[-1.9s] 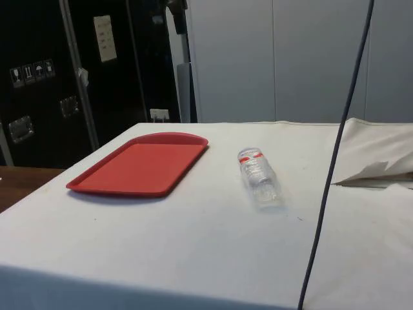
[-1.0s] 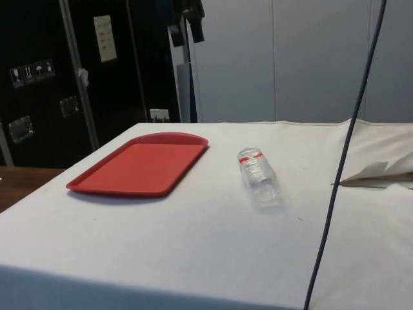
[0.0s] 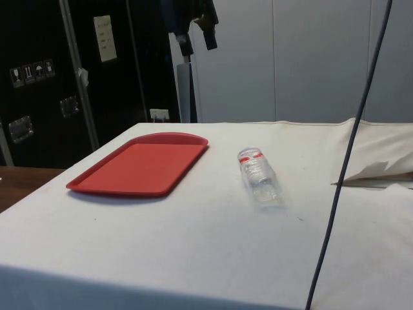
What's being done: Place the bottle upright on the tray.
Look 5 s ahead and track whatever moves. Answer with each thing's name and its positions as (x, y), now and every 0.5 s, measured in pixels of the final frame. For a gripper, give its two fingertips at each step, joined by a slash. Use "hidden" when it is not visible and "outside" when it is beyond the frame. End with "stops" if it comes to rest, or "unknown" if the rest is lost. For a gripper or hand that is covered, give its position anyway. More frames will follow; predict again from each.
black two-finger gripper: (188, 54)/(212, 48) (189, 62)/(216, 54) (186, 71)/(215, 63) (188, 81)/(217, 72) (195, 91)/(225, 81) (206, 101)/(236, 90) (215, 110)/(247, 97) (223, 119)/(256, 104) (225, 123)/(259, 109) (227, 128)/(262, 114) (229, 133)/(266, 118)

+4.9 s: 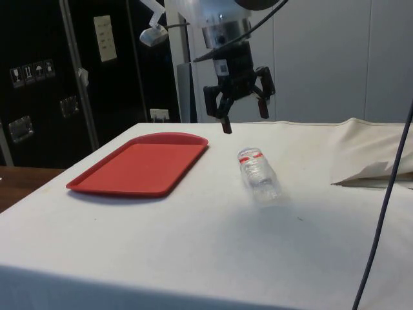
black two-finger gripper: (228, 132)/(265, 118) (229, 134)/(267, 119) (229, 136)/(269, 121) (230, 137)/(271, 123) (231, 139)/(273, 125) (232, 141)/(273, 127) (229, 143)/(271, 130) (228, 146)/(270, 135) (227, 150)/(269, 140) (228, 153)/(269, 145) (225, 155)/(266, 147)

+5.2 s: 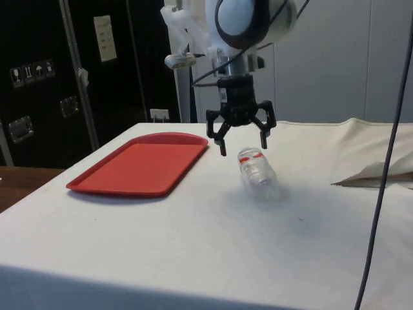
black two-finger gripper: (224, 155)/(265, 148) (225, 156)/(265, 148) (229, 158)/(268, 149) (229, 158)/(269, 149) (230, 156)/(269, 148) (231, 158)/(269, 150) (232, 162)/(270, 154) (233, 165)/(271, 157) (235, 167)/(273, 159) stops

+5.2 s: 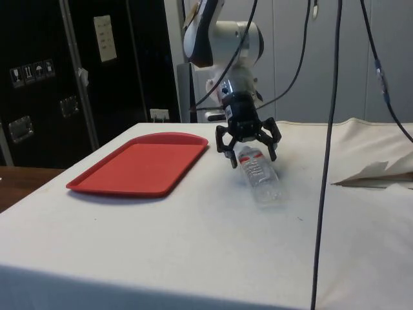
clear plastic bottle with red label: (259, 176) (259, 176) (259, 176) (259, 176) (260, 176) (260, 176) (261, 176) (261, 176) (261, 176) (262, 168) (264, 160)
black two-finger gripper: (235, 167)/(274, 160) (233, 170)/(271, 163) (235, 171)/(273, 164) (235, 172)/(273, 165) (235, 173)/(273, 166) (235, 173)/(274, 166) (236, 174)/(274, 166) (237, 174)/(275, 166) (237, 174)/(276, 167) (243, 168)/(271, 162) (249, 162)/(267, 158)

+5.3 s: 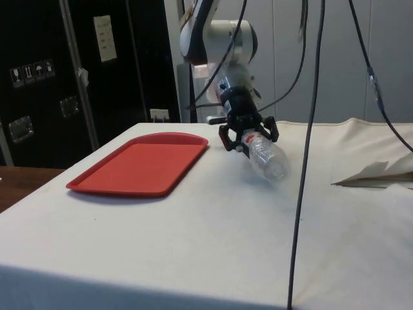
clear plastic bottle with red label: (265, 156) (264, 137) (264, 123) (264, 120) (262, 123) (259, 129) (257, 130) (256, 125) (256, 118) (256, 109) (257, 98)
black two-finger gripper: (252, 159)/(264, 156) (250, 140)/(262, 137) (248, 128)/(260, 125) (248, 125)/(260, 121) (247, 127)/(259, 123) (244, 131)/(256, 128) (243, 131)/(254, 128) (242, 124)/(253, 120) (241, 116)/(253, 113) (241, 107)/(252, 104) (241, 95)/(252, 92)

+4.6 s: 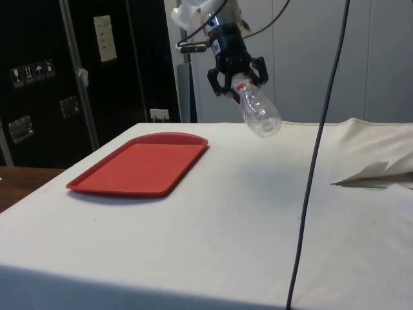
clear plastic bottle with red label: (256, 107) (257, 96) (258, 91) (256, 88) (253, 84) (245, 87) (237, 90) (227, 92) (214, 92) (201, 93) (188, 94)
black two-finger gripper: (241, 105)/(252, 101) (241, 93)/(252, 90) (241, 87)/(253, 84) (240, 83)/(252, 80) (238, 78)/(250, 75) (231, 80)/(244, 77) (225, 81)/(238, 78) (216, 82)/(229, 79) (205, 82)/(217, 79) (192, 83)/(205, 81) (180, 84)/(193, 82)

